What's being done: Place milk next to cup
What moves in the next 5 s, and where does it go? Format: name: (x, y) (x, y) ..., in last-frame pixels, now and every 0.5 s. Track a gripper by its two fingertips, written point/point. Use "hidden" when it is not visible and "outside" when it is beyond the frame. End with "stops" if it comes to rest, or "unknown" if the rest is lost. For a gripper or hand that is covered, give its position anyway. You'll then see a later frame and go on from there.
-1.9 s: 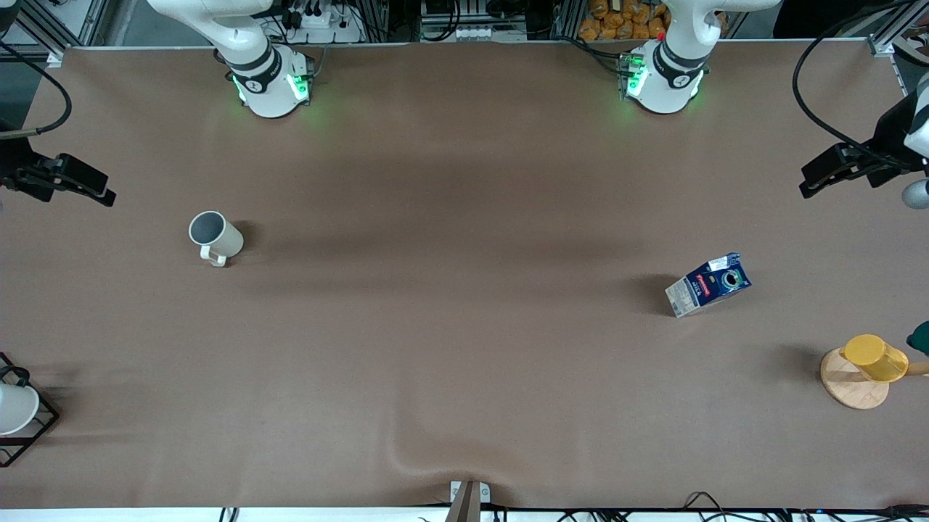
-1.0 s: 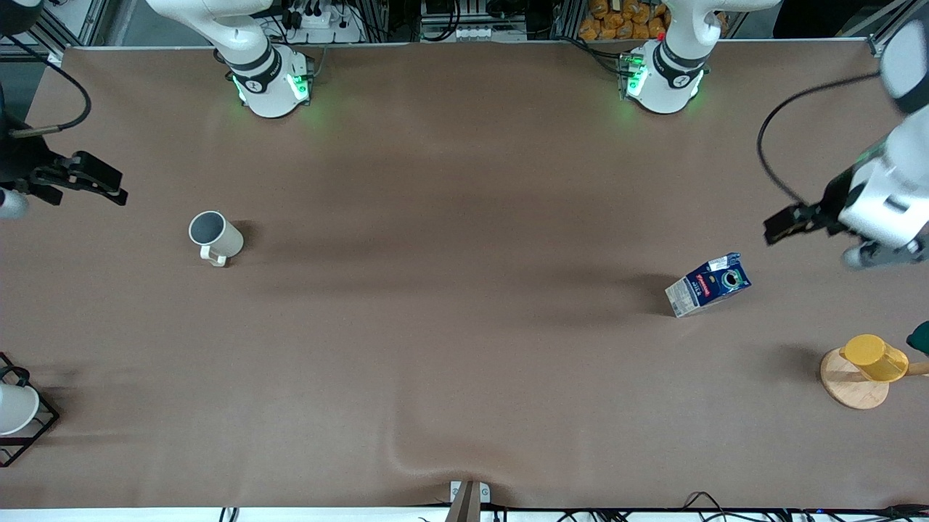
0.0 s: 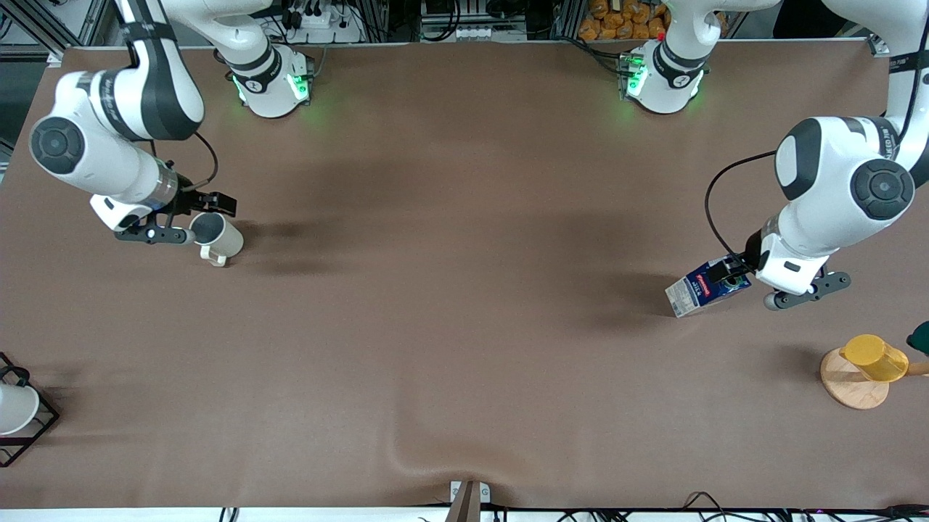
light grey mug: (216, 236) (216, 236) (217, 237) (219, 239) (265, 241) (371, 243) (434, 244) (437, 257) stops
blue and white milk carton: (708, 284) (708, 284) (709, 284) (710, 284) (712, 286) (714, 277) (709, 267) (698, 261) (678, 254) (626, 239) (552, 211)
robot's left gripper: (713, 281)/(754, 267) (711, 283)/(751, 268) (710, 287)/(749, 272) (718, 285)/(740, 276) (721, 286)/(741, 278) (724, 276)/(747, 269) (725, 265)/(750, 259) (707, 257)/(733, 252) (687, 251)/(713, 248) (627, 236)/(653, 235) (542, 200)/(566, 198)
robot's right gripper: (189, 210)/(231, 212) (208, 227)/(246, 230) (215, 236)/(241, 239) (226, 234)/(228, 234) (262, 229)/(264, 229) (380, 233)/(382, 233) (445, 232)/(447, 232) (447, 255)/(449, 255) (421, 264)/(448, 270) (286, 275)/(333, 280) (144, 251)/(194, 251)

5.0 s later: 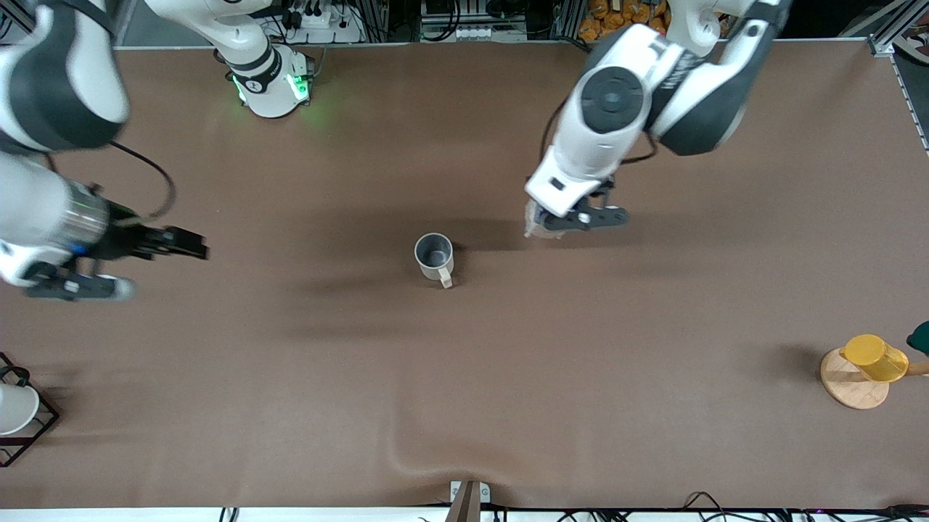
blue and white milk carton: (556, 212) (504, 198) (468, 189) (453, 189) (446, 194) (441, 201) stops
robot's left gripper: (546, 203)/(571, 201) (485, 186)/(507, 184) (456, 178)/(477, 176) (441, 183)/(462, 180) (431, 186)/(451, 184) (429, 193)/(450, 191) (430, 196)/(450, 194) (407, 200)/(449, 198) (449, 215)/(499, 206) (639, 262)/(695, 246) (732, 242)/(788, 226)
robot's right gripper: (153, 254)/(203, 253) (68, 199)/(123, 198) (48, 167)/(105, 168) (46, 172)/(106, 171) (27, 175)/(88, 174) (20, 174)/(81, 174) (10, 173)/(74, 173) stops

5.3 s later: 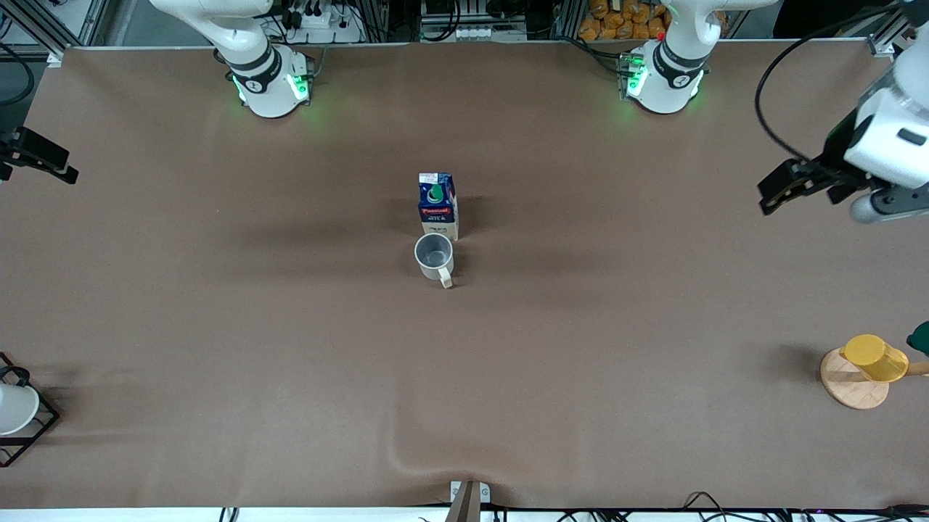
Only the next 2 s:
robot's left gripper: (763, 213)/(824, 202) (780, 187)/(844, 180) (777, 173)/(842, 167) stops

